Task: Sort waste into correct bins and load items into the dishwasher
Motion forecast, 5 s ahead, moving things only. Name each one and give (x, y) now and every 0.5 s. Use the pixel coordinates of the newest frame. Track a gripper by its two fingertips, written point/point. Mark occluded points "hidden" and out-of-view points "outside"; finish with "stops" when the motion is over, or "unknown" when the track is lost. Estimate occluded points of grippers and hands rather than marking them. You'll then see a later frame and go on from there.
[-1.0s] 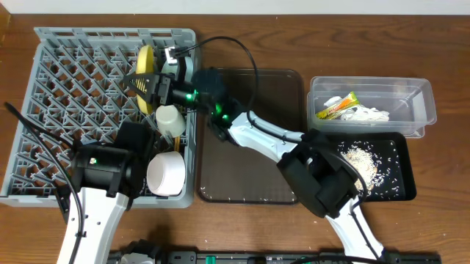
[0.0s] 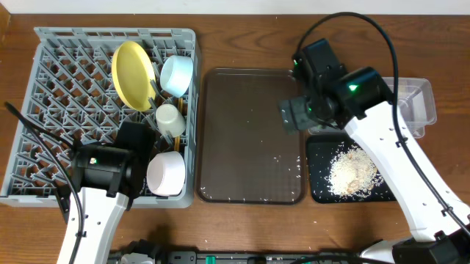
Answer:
left gripper: (66, 219)/(76, 213) (66, 219)/(76, 213) (66, 219)/(76, 213) (66, 219)/(76, 213) (66, 219)/(76, 213) (66, 219)/(76, 213) (66, 219)/(76, 213) (66, 219)/(76, 213) (58, 196)/(76, 187) (56, 173)/(82, 163) (75, 164)/(101, 153)
right gripper: (286, 129)/(281, 105) (293, 135)/(287, 110) (349, 105)/(377, 98) (403, 77)/(465, 87) (377, 109)/(432, 113) (352, 141)/(399, 140) (346, 147)/(392, 145) stops

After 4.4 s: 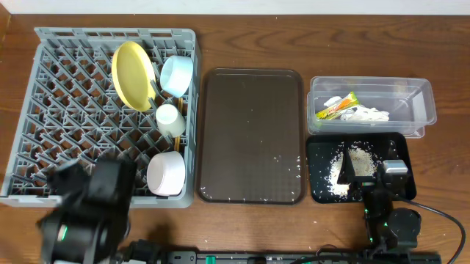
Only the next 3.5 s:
left gripper: (51, 176)/(76, 166) (70, 166)/(96, 156) (89, 156)/(116, 146) (107, 147)/(135, 136) (122, 152)/(154, 143) (125, 151)/(170, 148) stops

